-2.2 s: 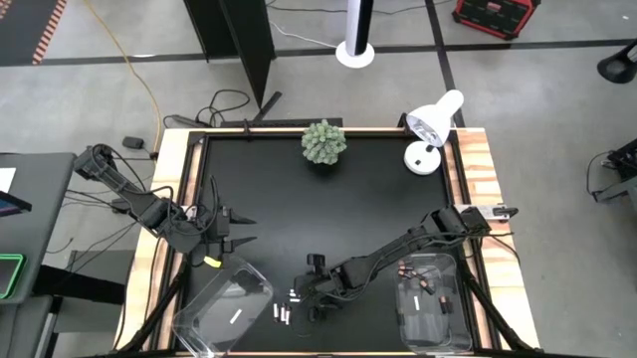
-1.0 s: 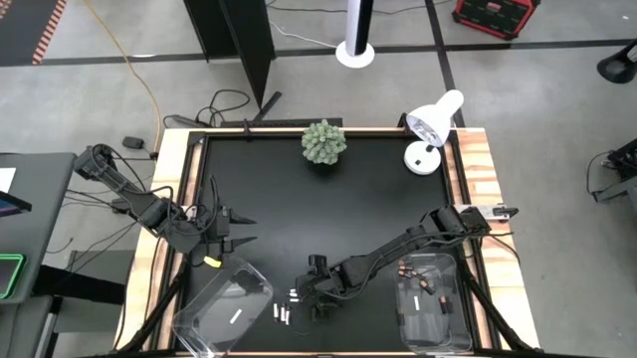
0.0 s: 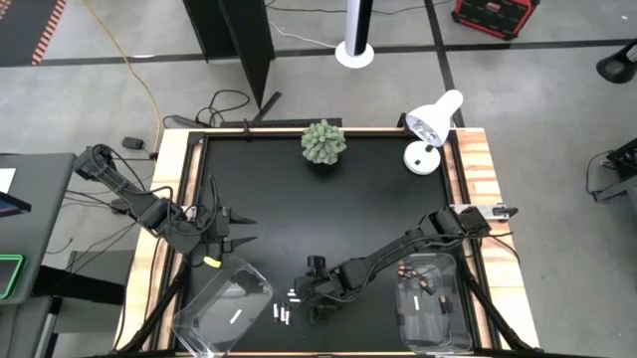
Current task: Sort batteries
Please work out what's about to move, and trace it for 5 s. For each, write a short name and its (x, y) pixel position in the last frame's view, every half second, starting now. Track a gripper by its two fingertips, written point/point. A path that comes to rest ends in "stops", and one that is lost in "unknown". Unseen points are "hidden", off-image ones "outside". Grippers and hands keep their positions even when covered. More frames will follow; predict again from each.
silver battery: (297, 290) (295, 291) (294, 292) (294, 292) (294, 292) (292, 289) (290, 282) (282, 277) (273, 281) (271, 294) (271, 291)
right gripper: (295, 293)/(296, 287) (294, 294)/(294, 288) (293, 295)/(293, 289) (293, 295)/(293, 289) (293, 295)/(293, 289) (291, 292)/(291, 286) (289, 285)/(289, 279) (283, 279)/(283, 274) (276, 283)/(275, 278) (275, 295)/(273, 290) (275, 292)/(273, 287)

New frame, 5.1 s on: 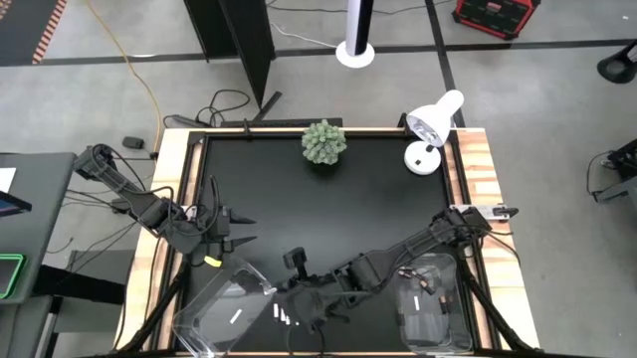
clear plastic bin: (223, 309) (223, 309) (223, 309) (223, 309) (223, 309) (223, 309) (223, 309) (225, 302) (245, 289) (254, 273) (263, 257)
silver battery: (271, 290) (277, 296) (255, 308) (256, 292) (258, 293) (265, 296) (267, 296) (263, 286) (273, 274) (281, 259) (288, 244)
silver battery: (236, 316) (236, 316) (236, 316) (236, 316) (236, 316) (236, 316) (236, 316) (237, 306) (257, 293) (266, 278) (275, 263)
left gripper: (257, 222)/(257, 237) (257, 222)/(257, 237) (253, 222)/(253, 237) (250, 221)/(250, 236) (250, 223)/(250, 237) (246, 238)/(243, 251) (228, 273)/(212, 281) (231, 279)/(227, 281) (241, 266)/(238, 268) (244, 254)/(241, 255) (247, 241)/(244, 241)
right gripper: (275, 291)/(273, 286) (279, 298)/(277, 293) (259, 309)/(257, 303) (259, 294)/(257, 288) (260, 295)/(256, 285) (262, 292)/(260, 283) (275, 302)/(274, 293) (281, 302)/(280, 292) stops

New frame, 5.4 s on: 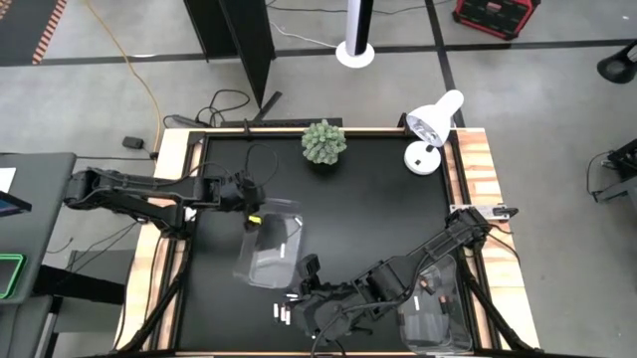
clear plastic bin: (270, 244) (288, 246) (305, 250) (320, 259) (326, 258) (326, 258) (326, 258) (326, 258) (326, 258) (335, 264) (351, 276)
silver battery: (295, 232) (306, 245) (319, 257) (332, 268) (334, 269) (333, 268) (333, 268) (333, 268) (333, 268) (341, 268) (356, 281)
silver battery: (283, 251) (283, 262) (288, 273) (298, 281) (301, 281) (302, 280) (302, 280) (302, 280) (302, 280) (310, 284) (325, 298)
left gripper: (250, 231)/(247, 231) (267, 232)/(264, 232) (283, 235)/(280, 235) (300, 242)/(297, 242) (305, 244)/(301, 244) (317, 229)/(310, 241) (305, 220)/(299, 235) (285, 214)/(283, 230) (265, 208)/(267, 225) stops
right gripper: (285, 302)/(284, 292) (285, 302)/(284, 292) (284, 303)/(284, 293) (283, 305)/(285, 295) (285, 307)/(287, 297) (288, 306)/(290, 297) (294, 307)/(296, 297) (300, 308)/(303, 299) (307, 309)/(310, 300) (320, 307)/(322, 303) (336, 320)/(338, 316)

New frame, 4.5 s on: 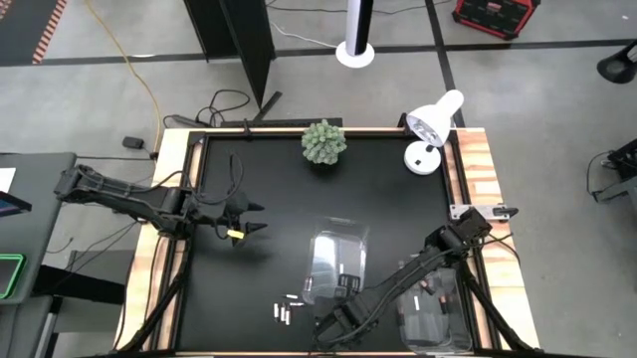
clear plastic bin: (335, 264) (351, 276) (367, 289) (382, 301) stops
clear plastic bin: (433, 303) (437, 304) (440, 305) (444, 305) stops
silver battery: (341, 268) (356, 281) (370, 294) (384, 306) stops
silver battery: (310, 284) (325, 298) (341, 311) (357, 324) (359, 324) (360, 324) (360, 321) hidden (354, 320) stops
silver battery: (416, 303) (420, 304) (425, 304) (429, 304) stops
left gripper: (265, 208)/(267, 225) (265, 208)/(267, 225) (265, 208)/(267, 225) (265, 208)/(267, 225) (265, 208)/(267, 225) (265, 208)/(267, 225) (265, 208)/(267, 225) (263, 210)/(265, 227) (262, 216)/(264, 233) (261, 222)/(263, 239) (261, 225)/(263, 242)
right gripper: (320, 307)/(322, 303) (336, 320)/(338, 316) (352, 332)/(354, 329) (368, 345)/(370, 341) (370, 345)/(372, 341) (372, 344)/(374, 340) (359, 339)/(363, 330) (345, 338)/(348, 329) (305, 316)/(306, 307) (290, 308)/(291, 299) (293, 309)/(294, 301)

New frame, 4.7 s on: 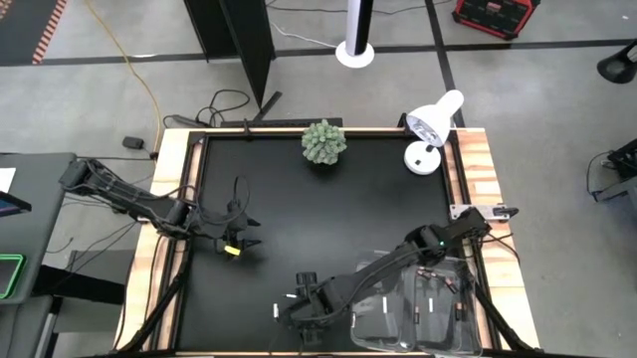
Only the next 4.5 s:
silver battery: hidden hidden hidden hidden hidden hidden hidden (282, 291) (290, 280) (309, 276)
right gripper: (293, 309)/(294, 300) (293, 309)/(294, 301) (293, 308)/(294, 301) (293, 307)/(294, 301) (291, 306)/(291, 301) (289, 305)/(289, 300) (286, 302)/(286, 297) (284, 295)/(284, 290) (293, 282)/(292, 276) (313, 278)/(312, 272)

